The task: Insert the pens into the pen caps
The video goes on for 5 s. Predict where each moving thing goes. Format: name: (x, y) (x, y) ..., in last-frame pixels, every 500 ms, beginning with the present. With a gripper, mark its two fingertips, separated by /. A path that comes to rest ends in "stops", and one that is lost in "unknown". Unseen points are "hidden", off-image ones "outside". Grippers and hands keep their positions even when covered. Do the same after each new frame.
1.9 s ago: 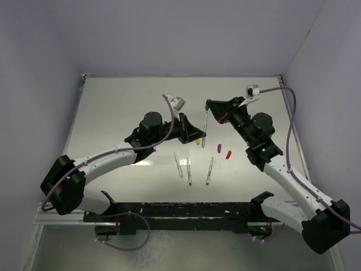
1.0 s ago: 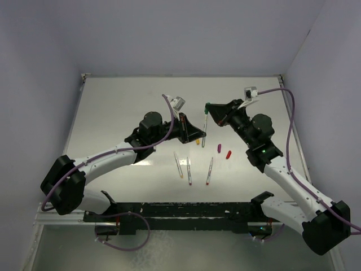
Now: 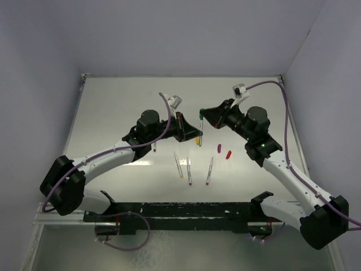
white pen with green tip: (201, 130) (199, 133) (190, 119) (179, 126) (169, 133) (164, 138) (162, 140) (163, 139) (163, 139) (163, 139) hidden
green pen cap: (201, 115) (200, 118) (183, 109) hidden hidden hidden hidden hidden hidden (164, 128) hidden
robot's left gripper: (201, 131)/(201, 131) (199, 133)/(199, 133) (193, 125)/(193, 125) (184, 117)/(184, 117) (170, 133)/(170, 133) (163, 143)/(163, 143) (162, 142)/(162, 142) (163, 141)/(165, 141) (163, 131)/(168, 131) (155, 139)/(159, 139) (166, 157)/(173, 157)
robot's right gripper: (200, 112)/(201, 112) (200, 117)/(200, 116) (192, 130)/(193, 130) (195, 132)/(195, 132) (204, 129)/(204, 129) (205, 129)/(205, 129) (204, 129)/(204, 129) (204, 130)/(205, 130) (203, 134)/(204, 133) (190, 148)/(193, 146) (194, 147)/(197, 146)

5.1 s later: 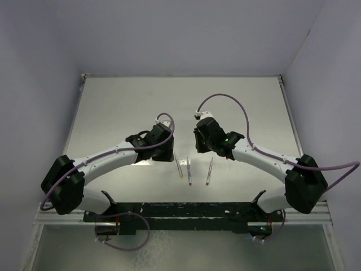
white pen with yellow tip: (178, 165) (178, 165) (176, 165) (173, 165) (171, 165) (171, 165) (171, 165) (171, 165) (170, 165) (171, 166) (172, 159)
robot's left gripper: (166, 158)/(173, 159) (170, 164)/(180, 165) (172, 163)/(182, 164) (169, 165)/(177, 166) (168, 166)/(172, 167) (168, 166)/(172, 167) (169, 165)/(173, 166) (170, 164)/(174, 165) (172, 166)/(172, 166) (172, 166)/(172, 166) (174, 158)/(174, 158)
robot's right gripper: (197, 146)/(200, 145) (219, 144)/(223, 144) (222, 144)/(226, 144) (222, 142)/(225, 142) (221, 141)/(224, 141) (220, 141)/(224, 141) (220, 141)/(223, 141) (220, 141)/(223, 141) (220, 141)/(224, 141) (216, 142)/(219, 143) (205, 133)/(209, 133)

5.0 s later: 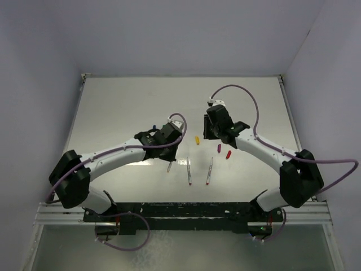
white pen with yellow tip: (172, 159) (171, 158) (171, 157) (171, 157) (171, 158) (175, 154) (184, 146) (193, 138) (199, 133) (202, 132) (205, 130)
yellow pen cap: (197, 140) (197, 140) (197, 140) (197, 140) (197, 140) (199, 134) (201, 123) (204, 112) (206, 107) (207, 106) (209, 105)
robot's left gripper: (174, 158)/(174, 158) (171, 158)/(171, 158) (173, 156)/(173, 156) (172, 158)/(172, 158) (172, 158)/(172, 158) (171, 158)/(171, 158) (174, 156)/(174, 156) (192, 139)/(192, 139) (203, 132)/(203, 132) (207, 131)/(207, 131) (206, 130)/(206, 130)
robot's right gripper: (205, 133)/(210, 133) (198, 134)/(203, 133) (195, 135)/(201, 134) (194, 139)/(199, 138) (194, 139)/(199, 138) (198, 138)/(198, 138) (197, 135)/(197, 135) (201, 107)/(201, 107) (210, 99)/(210, 99) stops

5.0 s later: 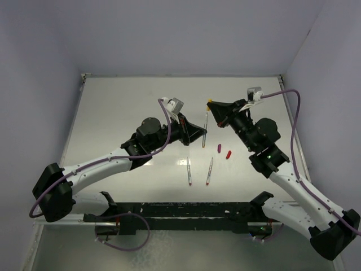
white pen with yellow tip: (205, 130) (205, 129) (204, 128) (203, 127) (200, 128) (199, 127) (194, 117) (185, 107) (178, 122) (171, 138) (171, 139)
yellow pen cap: (209, 105) (208, 106) (206, 109) (204, 110) (202, 114) (201, 113) (194, 103) (184, 86) hidden hidden hidden
robot's left gripper: (206, 130)/(206, 130) (205, 130)/(205, 130) (204, 128)/(204, 128) (203, 125)/(203, 125) (200, 126)/(200, 126) (200, 124)/(200, 124) (192, 101)/(192, 101) (183, 107)/(183, 107) (173, 130)/(173, 130) (172, 136)/(172, 136) (171, 138)/(173, 138)
robot's right gripper: (210, 102)/(210, 102) (209, 102)/(209, 102) (207, 105)/(207, 105) (204, 107)/(204, 107) (201, 112)/(201, 112) (200, 113)/(200, 113) (194, 131)/(194, 131) (199, 128)/(199, 128) (211, 128)/(211, 128) (210, 128)/(210, 128) (208, 132)/(209, 132)

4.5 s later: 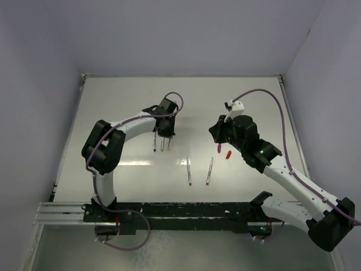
robot's left gripper: (172, 137)/(172, 137) (171, 138)/(173, 138) (172, 134)/(176, 134) (185, 145)/(190, 146) (185, 160)/(192, 162) (185, 168)/(192, 170) (184, 171)/(188, 172) (180, 171)/(185, 174) (180, 172)/(185, 174) (184, 174)/(184, 174) (186, 174)/(186, 174)
robot's right gripper: (210, 129)/(210, 129) (208, 132)/(209, 132) (207, 133)/(210, 133) (216, 131)/(226, 132) (223, 135)/(239, 138) (225, 135)/(240, 138) (225, 135)/(240, 138) (225, 135)/(239, 138) (224, 135)/(238, 138) (223, 135)/(237, 138) (229, 132)/(240, 135)

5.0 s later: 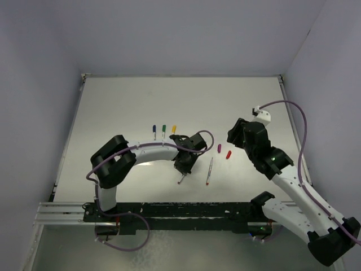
white pen with purple tip: (186, 172) (188, 163) (192, 155) (197, 155) (196, 154) (196, 153) (195, 152) (205, 142) (211, 136) (213, 132) (213, 133)
purple pen cap: (219, 148) (219, 148) (219, 148) (219, 148) (219, 147) (218, 143) (217, 138) (219, 119) (220, 111) stops
robot's left gripper: (186, 174)/(186, 174) (183, 164)/(183, 164) (192, 159)/(192, 159) (197, 158)/(197, 158) (196, 157)/(196, 157) (196, 156)/(196, 156) (195, 155)/(195, 155) (207, 145)/(207, 145) (213, 136)/(213, 136) stops
robot's right gripper: (229, 131)/(240, 135) (224, 135)/(232, 137) (219, 143)/(224, 144) (218, 147)/(223, 148) (218, 146)/(223, 147) (220, 145)/(220, 145) (217, 140)/(217, 140) (220, 112)/(220, 112) (220, 108)/(220, 108) stops

